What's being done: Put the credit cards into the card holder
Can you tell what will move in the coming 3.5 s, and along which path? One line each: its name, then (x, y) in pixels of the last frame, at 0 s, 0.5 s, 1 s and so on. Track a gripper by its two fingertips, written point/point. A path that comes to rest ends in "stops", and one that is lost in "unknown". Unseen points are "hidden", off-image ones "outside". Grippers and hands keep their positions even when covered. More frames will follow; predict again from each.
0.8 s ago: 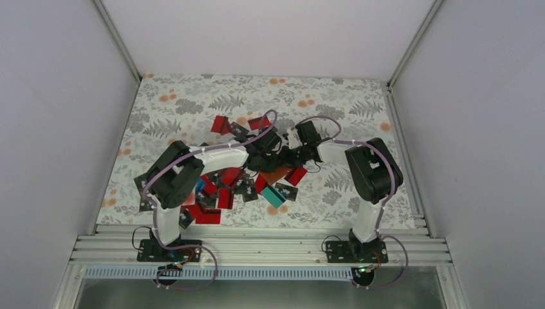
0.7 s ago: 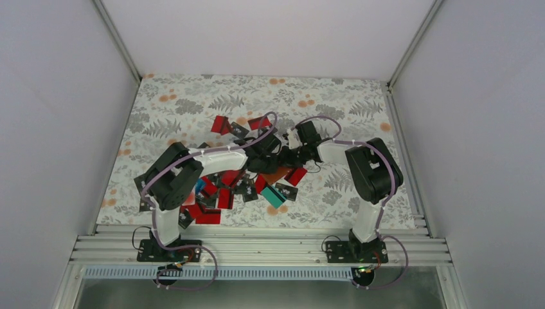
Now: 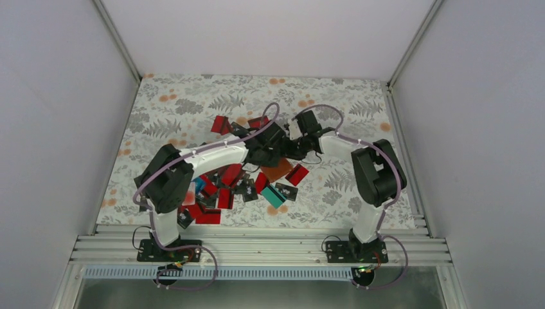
robot's left gripper: (271, 160)/(273, 161) (229, 116)/(257, 118) (181, 104)/(215, 105) (171, 119)/(202, 120) (162, 133)/(190, 132) stops
robot's right gripper: (269, 153)/(282, 155) (278, 111)/(300, 111) (313, 87)/(343, 87) (320, 124)/(349, 120) (334, 137)/(361, 137) (336, 132)/(362, 131) stops

